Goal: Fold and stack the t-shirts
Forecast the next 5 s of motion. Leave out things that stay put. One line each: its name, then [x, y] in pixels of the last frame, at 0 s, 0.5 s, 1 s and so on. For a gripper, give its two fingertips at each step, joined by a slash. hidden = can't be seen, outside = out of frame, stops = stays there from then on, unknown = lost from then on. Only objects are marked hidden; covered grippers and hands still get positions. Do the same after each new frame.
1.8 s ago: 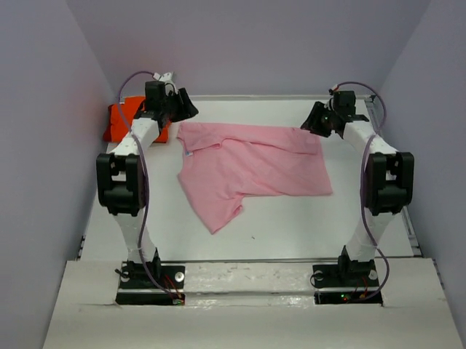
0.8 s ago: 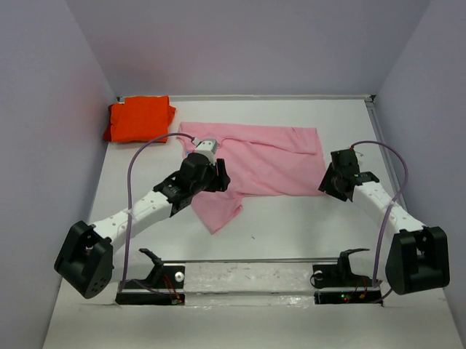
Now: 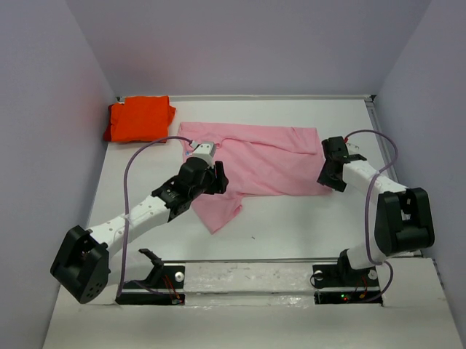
robot's left gripper: [214, 179]/[228, 180] [214, 180]/[228, 181] [213, 193]/[225, 193] [207, 216]/[219, 215] [206, 239]/[221, 237] [211, 230]/[226, 228] [211, 231]/[222, 229] [210, 231]/[210, 231] [209, 207]/[209, 207] [181, 184]/[181, 184] [186, 161]/[186, 161]
robot's right gripper: [325, 184]/[336, 189] [324, 188]/[330, 191] [326, 188]/[326, 188] [317, 180]/[317, 180] [316, 174]/[316, 174] [315, 172]/[315, 172] [315, 174]/[315, 174] [314, 174]/[314, 174] [322, 165]/[322, 165] [334, 166]/[334, 166] [331, 162]/[331, 162]

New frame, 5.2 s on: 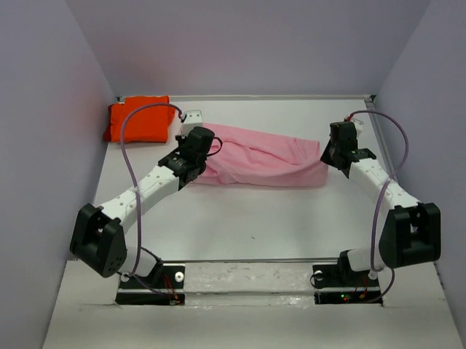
robot's left gripper: [189, 148]/[189, 148] [183, 122]/[183, 122] [193, 126]/[193, 126] [187, 137]/[187, 137] [186, 151]/[186, 151] [191, 142]/[191, 142] [185, 128]/[185, 128] [171, 134]/[187, 134] [175, 122]/[193, 120] [189, 142]/[205, 140] [201, 159]/[215, 158]
robot's right gripper: [328, 157]/[328, 157] [324, 149]/[324, 149] [319, 146]/[319, 146] [322, 148]/[322, 148] [322, 163]/[322, 163] [319, 162]/[319, 162] [317, 162]/[317, 162] [310, 156]/[328, 160] [299, 143]/[317, 148] [284, 148]/[299, 153] [282, 150]/[297, 154]

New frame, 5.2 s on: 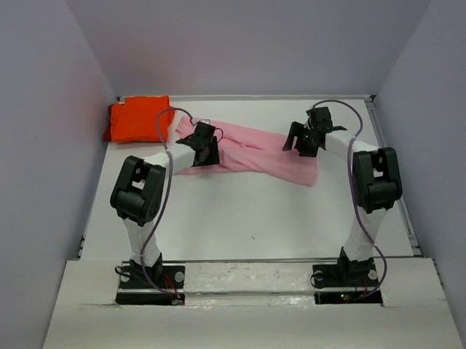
pink t-shirt: [242, 152] [242, 151] [242, 151] [239, 149] [238, 149] [240, 151] [242, 154] [242, 154] [242, 154] [242, 158] [240, 168]
robot's left gripper: [201, 163]/[215, 161] [204, 149]/[217, 148] [203, 143]/[216, 143] [196, 130]/[210, 130] [194, 136]/[208, 134] [194, 153]/[208, 151] [199, 142]/[211, 141] [202, 138]/[215, 137] [199, 123]/[213, 122] [200, 131]/[214, 131] [201, 135]/[214, 135]
robot's right gripper: [282, 149]/[297, 154] [283, 152]/[298, 157] [283, 154]/[298, 158] [282, 154]/[297, 158] [281, 154]/[296, 158] [279, 153]/[293, 158] [280, 181]/[294, 187] [275, 206]/[290, 210] [267, 174]/[283, 176] [261, 178]/[277, 180] [253, 206]/[269, 207]

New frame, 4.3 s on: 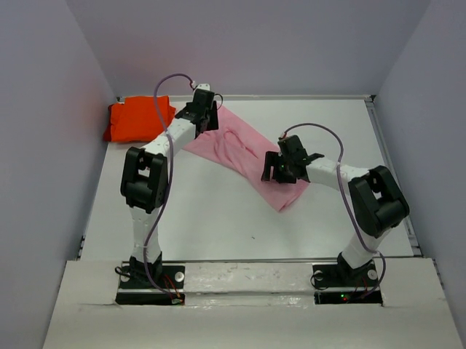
pink t-shirt: [242, 154] [241, 164] [240, 174] [231, 176] stops
robot's left gripper: [199, 126]/[213, 125] [201, 138]/[214, 138] [204, 135]/[217, 135] [213, 126]/[225, 126] [208, 117]/[221, 117] [192, 138]/[207, 137] [200, 191]/[212, 189] [211, 220]/[224, 220] [210, 236]/[223, 236] [215, 237]/[228, 237] [218, 236]/[227, 236]
robot's right gripper: [263, 180]/[279, 181] [259, 191]/[275, 193] [241, 219]/[256, 218] [213, 226]/[229, 223] [222, 216]/[239, 210] [253, 210]/[272, 206] [270, 223]/[288, 221] [262, 224]/[280, 223] [257, 224]/[275, 223] [251, 226]/[267, 226] [252, 241]/[265, 241]

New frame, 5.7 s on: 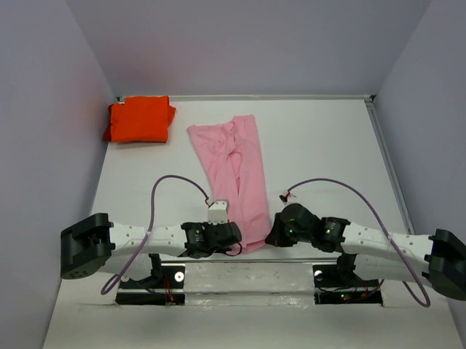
pink t-shirt: [234, 180] [234, 180] [234, 181] [234, 183] [231, 173] [228, 165] [226, 159] [225, 158] stops
robot's left gripper: [226, 241]/[226, 241] [227, 242]/[227, 242] [228, 241]/[228, 241] [232, 253]/[232, 253] [227, 217]/[227, 217] [208, 177]/[208, 177] [210, 155]/[210, 155] [200, 148]/[200, 148] [208, 140]/[208, 140] [193, 136]/[209, 136] [183, 115]/[202, 113]
robot's right gripper: [265, 241]/[265, 241] [263, 245]/[275, 243] [266, 241]/[266, 241] [273, 242]/[273, 242] [267, 220]/[267, 220] [261, 190]/[261, 190] [260, 163]/[260, 163] [246, 157]/[246, 157] [250, 152]/[250, 152] [242, 157]/[262, 152] [229, 153]/[249, 146]

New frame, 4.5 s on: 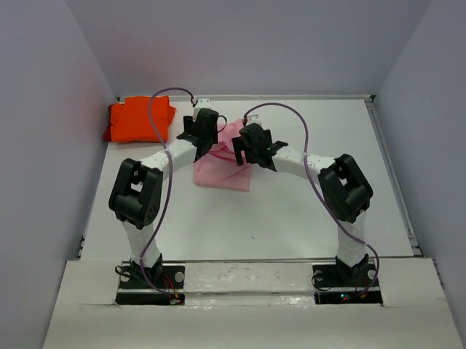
robot's left gripper: [192, 135]/[209, 134] [183, 114]/[202, 112] [178, 125]/[197, 124] [175, 124]/[194, 122] [175, 124]/[194, 122] [176, 124]/[194, 123] [176, 124]/[195, 123] stops
robot's right gripper: [242, 157]/[263, 151] [227, 153]/[246, 146] [211, 161]/[228, 155] [208, 166]/[223, 159] [209, 174]/[224, 168] [207, 166]/[222, 160] [213, 159]/[228, 153] [211, 142]/[228, 134] [219, 145]/[235, 138] [223, 159]/[239, 152] [213, 163]/[228, 156]

